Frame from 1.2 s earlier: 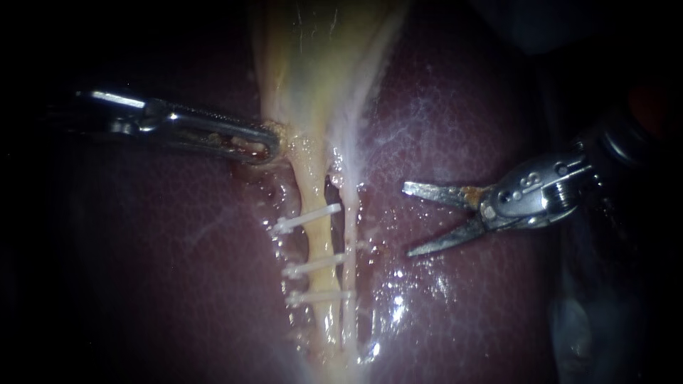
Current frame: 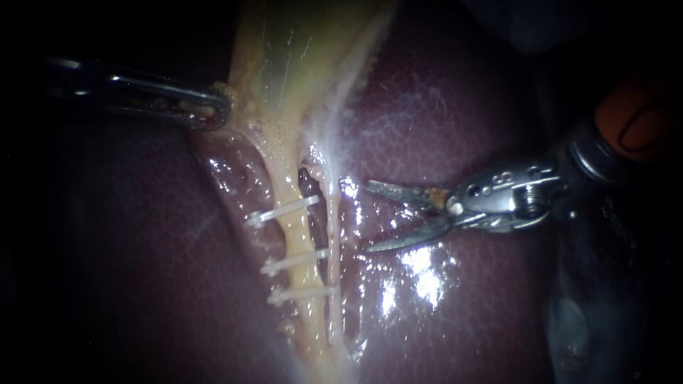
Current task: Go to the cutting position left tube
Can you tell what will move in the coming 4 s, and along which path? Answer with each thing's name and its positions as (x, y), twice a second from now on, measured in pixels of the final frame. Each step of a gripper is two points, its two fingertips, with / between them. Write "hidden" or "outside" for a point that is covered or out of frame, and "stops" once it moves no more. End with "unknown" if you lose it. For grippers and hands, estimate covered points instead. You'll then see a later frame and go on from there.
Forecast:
yellow tube with white clips: (300, 247) (301, 248) (301, 249) (298, 249) (296, 248) (293, 247) (290, 246) (287, 244) (285, 243)
right gripper: (366, 185)/(365, 251) (330, 204)/(325, 257) (322, 216)/(315, 261) (306, 222)/(298, 258) (286, 224)/(277, 256) (267, 225)/(257, 255) (245, 226)/(250, 258) (223, 228)/(242, 261) (210, 228)/(238, 263)

